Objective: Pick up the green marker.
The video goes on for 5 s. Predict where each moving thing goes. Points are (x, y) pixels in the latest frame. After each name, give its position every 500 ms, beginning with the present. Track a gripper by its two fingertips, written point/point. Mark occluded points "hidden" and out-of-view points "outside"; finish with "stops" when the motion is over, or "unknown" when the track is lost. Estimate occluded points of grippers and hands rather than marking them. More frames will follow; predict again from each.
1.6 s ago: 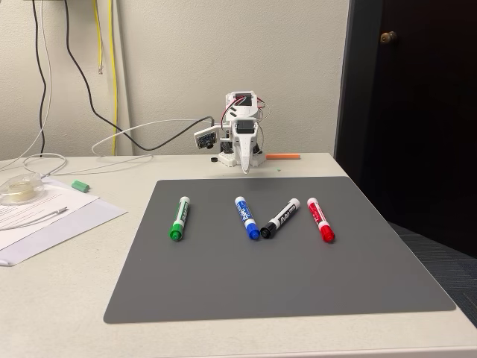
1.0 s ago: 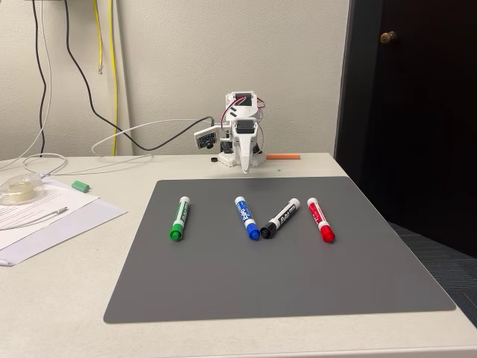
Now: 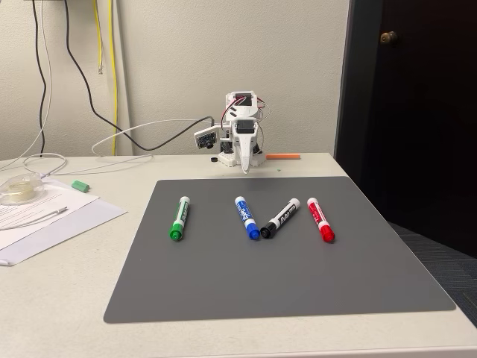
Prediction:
white robot gripper: (245, 171)/(246, 174) (228, 161)/(230, 162) (210, 152)/(214, 151) (184, 169)/(197, 170) (163, 193)/(186, 196) (168, 213)/(201, 216) (161, 220)/(198, 222) (159, 220)/(194, 222) (164, 222)/(195, 224) (171, 223)/(194, 225) (174, 224)/(190, 226)

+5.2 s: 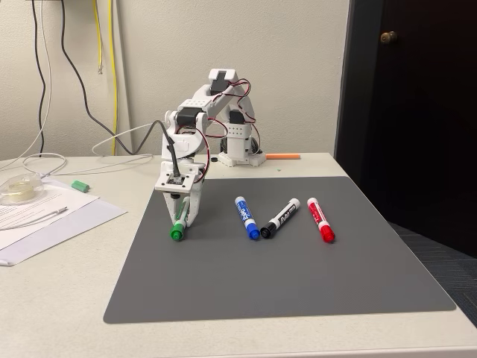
green marker: (181, 219) (186, 225) (191, 232) (195, 236) (194, 236) (193, 236) (189, 235) (188, 235) (191, 233) (208, 196) (231, 141)
white robot gripper: (174, 225)/(188, 227) (187, 209)/(198, 210) (200, 193)/(208, 193) (209, 183)/(216, 183) (199, 199)/(212, 201) (189, 215)/(209, 219) (192, 226)/(208, 232) (192, 228)/(204, 234) (196, 226)/(206, 233) (215, 184)/(224, 190) (237, 130)/(244, 134)

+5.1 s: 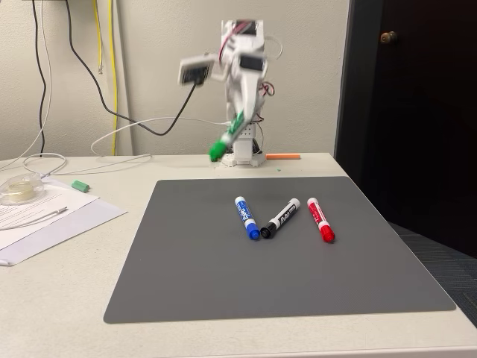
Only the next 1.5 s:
green marker: (236, 129) (243, 82) (247, 54) (238, 98)
white robot gripper: (241, 119)/(248, 122) (247, 72)/(254, 72) (252, 46)/(257, 43) (245, 88)/(247, 89)

